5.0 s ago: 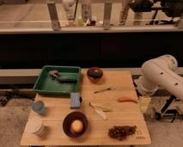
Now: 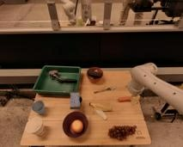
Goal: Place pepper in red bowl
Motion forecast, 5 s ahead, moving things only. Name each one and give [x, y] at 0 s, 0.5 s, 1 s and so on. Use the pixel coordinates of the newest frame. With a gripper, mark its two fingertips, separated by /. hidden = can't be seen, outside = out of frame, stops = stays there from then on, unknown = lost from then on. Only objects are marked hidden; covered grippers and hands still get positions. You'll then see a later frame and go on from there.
robot's right gripper: [133, 104]/[124, 88] [133, 104]/[124, 88] [132, 103]/[123, 88] [132, 103]/[123, 88] [132, 103]/[123, 87] [131, 103]/[122, 87] [130, 102]/[122, 87] [130, 102]/[122, 87] stops

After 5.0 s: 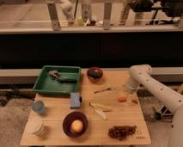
robot's right gripper: [128, 102]/[122, 87] [128, 102]/[122, 87] [128, 102]/[122, 87] [128, 101]/[122, 86] [128, 101]/[122, 86] [127, 100]/[121, 85] [126, 99]/[121, 85] stops

